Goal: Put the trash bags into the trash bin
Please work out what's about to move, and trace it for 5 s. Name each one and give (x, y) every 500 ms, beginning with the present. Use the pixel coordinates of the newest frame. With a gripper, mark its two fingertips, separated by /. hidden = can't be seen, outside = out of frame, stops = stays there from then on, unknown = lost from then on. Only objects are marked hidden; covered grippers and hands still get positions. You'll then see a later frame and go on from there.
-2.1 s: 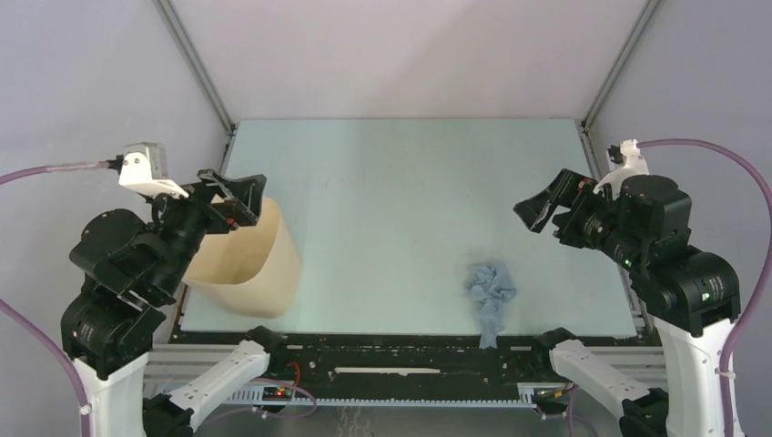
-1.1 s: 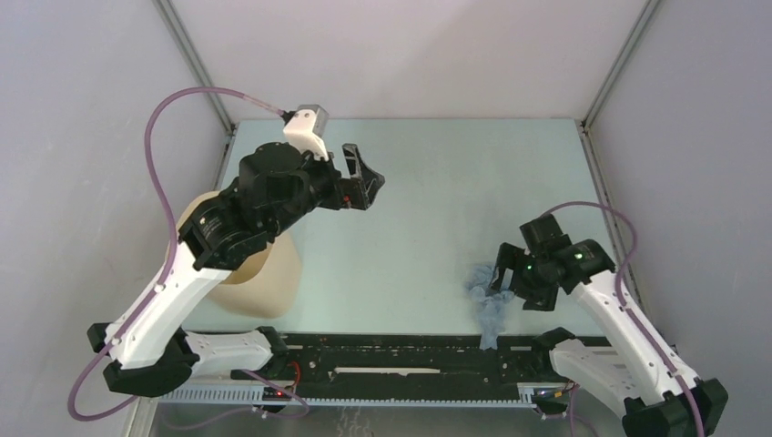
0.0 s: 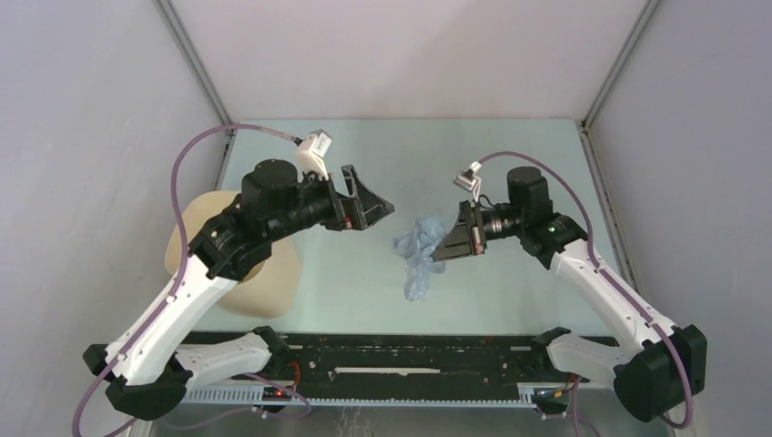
blue plastic trash bag: (420, 251) (426, 249) (432, 250) (443, 237) (460, 241) (455, 242) (439, 244) (427, 245) (415, 246) (401, 252) (420, 239)
robot's left gripper: (364, 205)/(393, 206) (394, 221)/(413, 229) (405, 231)/(420, 237) (371, 209)/(392, 222) (417, 224)/(444, 240) (410, 232)/(433, 245) (406, 225)/(406, 225) (401, 208)/(401, 208) (400, 208)/(400, 208) (402, 207)/(402, 207) (371, 202)/(389, 184)
robot's right gripper: (431, 256)/(431, 256) (440, 252)/(440, 252) (443, 249)/(443, 249) (448, 211)/(448, 211) (447, 231)/(447, 231) (449, 230)/(449, 230) (447, 229)/(463, 244) (425, 257)/(446, 260) (389, 237)/(421, 221) (400, 215)/(404, 213) (429, 209)/(429, 209)

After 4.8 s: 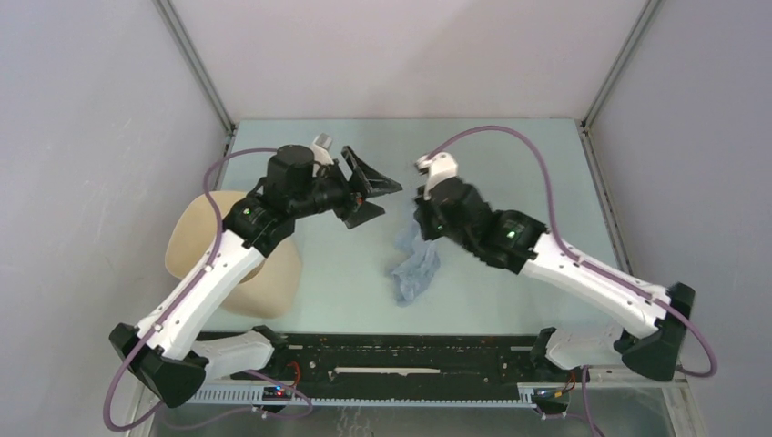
blue plastic trash bag: (415, 256) (428, 213) (444, 259) (446, 263) (442, 260) (434, 160) (417, 214) (417, 138) (419, 236) (424, 241) (428, 245)
robot's left gripper: (384, 209)/(400, 186) (365, 213)/(383, 201) (384, 241)/(406, 234) (389, 270)/(416, 269) (401, 277)/(401, 277) (375, 92)/(375, 92) (359, 279)/(359, 279) (328, 106)/(328, 106) (365, 253)/(365, 253) (371, 228)/(371, 228) (373, 227)/(373, 227)
robot's right gripper: (417, 213)/(417, 213) (423, 180)/(423, 180) (476, 238)/(476, 238) (484, 242)/(484, 242) (485, 246)/(485, 246) (482, 138)/(482, 138) (462, 294)/(462, 294) (479, 148)/(479, 148) (461, 282)/(461, 282) (464, 266)/(482, 268) (457, 285)/(487, 285)

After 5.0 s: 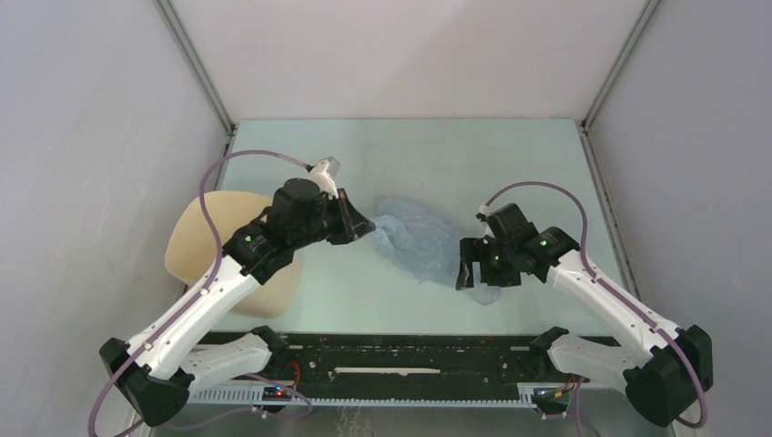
blue plastic trash bag: (428, 245) (434, 241) (427, 237) (420, 240) (420, 240) (414, 242) (403, 247) (402, 247) (400, 247) (394, 246) (392, 231)
robot's left gripper: (373, 225)/(373, 225) (368, 220)/(368, 220) (355, 216)/(355, 216) (354, 215)/(354, 215) (354, 217)/(354, 217) (342, 242)/(371, 246) (344, 268)/(377, 281) (348, 290)/(377, 300) (352, 296)/(356, 297) (356, 278)/(356, 278) (351, 278)/(351, 278)
robot's right gripper: (458, 287)/(488, 286) (463, 283)/(497, 278) (462, 274)/(496, 265) (461, 278)/(493, 262) (464, 269)/(467, 268) (465, 257)/(465, 257) (460, 257)/(460, 257) (461, 266)/(461, 266) (462, 266)/(463, 266) (453, 278)/(478, 273) (447, 287)/(471, 276)

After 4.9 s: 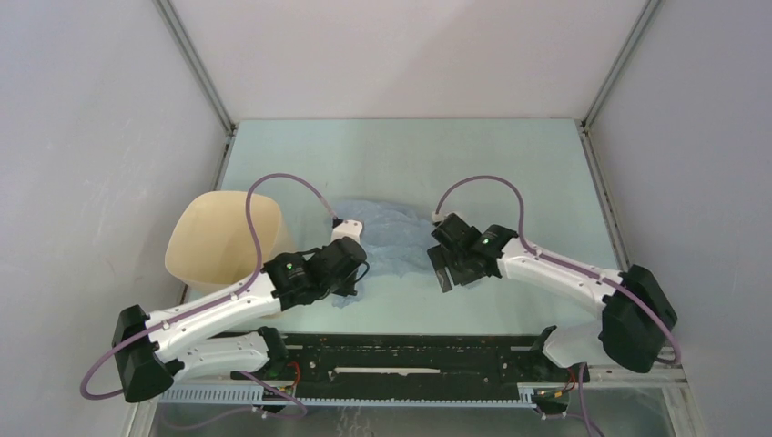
blue plastic trash bag: (392, 245) (392, 138) (392, 166) (400, 152) (406, 149) (402, 178) (412, 183) (424, 229) stops
robot's left gripper: (351, 278)/(351, 278) (357, 200)/(357, 200) (354, 212)/(354, 212) (378, 164)/(378, 164) (363, 239)/(363, 239) (355, 116)/(355, 116) (355, 267)/(355, 267) (351, 231)/(383, 231) (341, 284)/(375, 291) (329, 280)/(364, 286) (328, 279)/(361, 283)
robot's right gripper: (446, 285)/(473, 273) (445, 189)/(445, 189) (448, 211)/(448, 211) (438, 170)/(438, 170) (453, 243)/(453, 243) (462, 148)/(462, 148) (468, 284)/(468, 284) (461, 235)/(461, 235) (460, 233)/(460, 233) (465, 244)/(465, 244) (472, 244)/(472, 244)

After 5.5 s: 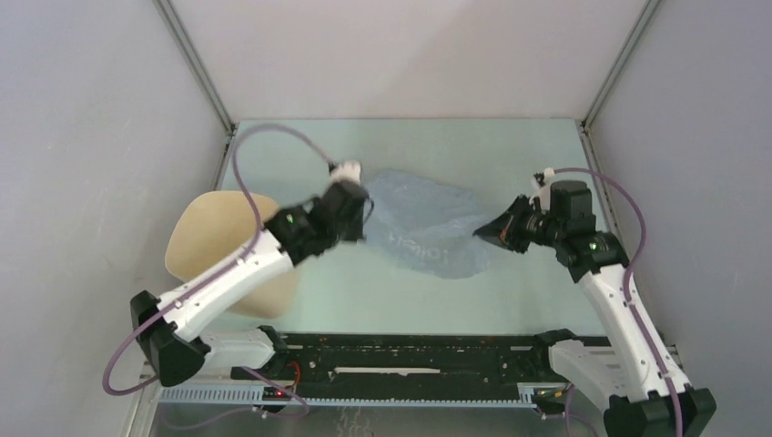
blue plastic trash bag: (428, 225) (424, 228) (422, 233) (423, 254) (427, 262) (425, 266) (422, 267) (419, 263) (415, 247) (415, 233) (406, 224)
robot's left gripper: (357, 225)/(357, 225) (362, 203)/(362, 203) (396, 193)/(396, 193) (394, 236)/(394, 236) (382, 224)/(382, 224) (381, 216)/(381, 216) (387, 216)/(387, 216) (385, 202)/(385, 202) (371, 184)/(371, 184) (379, 177)/(379, 177) (379, 178)/(379, 178)
robot's right gripper: (475, 233)/(475, 233) (480, 203)/(480, 203) (486, 221)/(486, 221) (506, 241)/(506, 241) (500, 255)/(526, 259) (495, 256)/(529, 257) (474, 268)/(515, 272) (462, 270)/(505, 272) (483, 270)/(518, 273) (499, 256)/(522, 259) (483, 250)/(518, 253)

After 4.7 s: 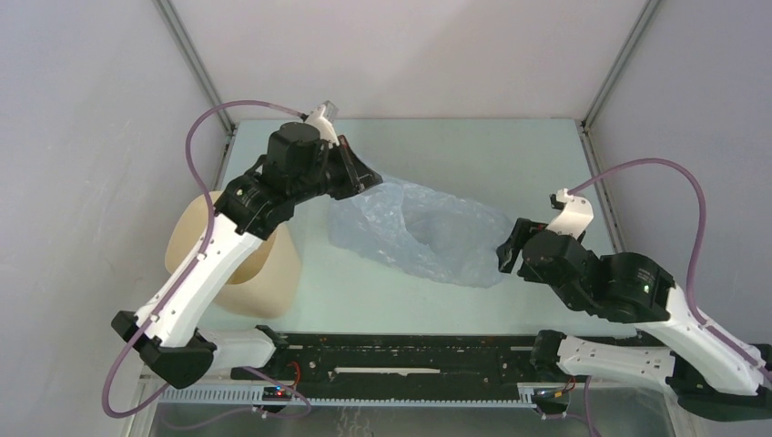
blue plastic trash bag: (417, 229) (401, 222) (388, 215) (391, 217) (411, 226) (445, 240) (465, 254) (488, 270) (508, 285) (512, 295) (509, 295)
beige trash bin: (235, 254) (235, 254) (235, 254) (235, 254) (235, 254) (235, 254) (276, 243) (325, 231) (366, 221) (373, 222) (374, 222)
robot's left gripper: (380, 177)/(380, 177) (378, 177)/(378, 177) (380, 180)/(380, 180) (381, 183)/(381, 183) (364, 197)/(385, 193) (262, 211)/(300, 205) (281, 230)/(290, 229) (331, 216)/(331, 216) (418, 202)/(418, 202) (415, 182)/(448, 183) (423, 233)/(454, 246)
robot's right gripper: (500, 248)/(534, 253) (465, 250)/(503, 249) (465, 221)/(503, 221) (472, 196)/(491, 194) (497, 204)/(497, 204) (522, 233)/(522, 233) (531, 226)/(531, 226) (557, 219)/(557, 219) (569, 227)/(569, 227) stops

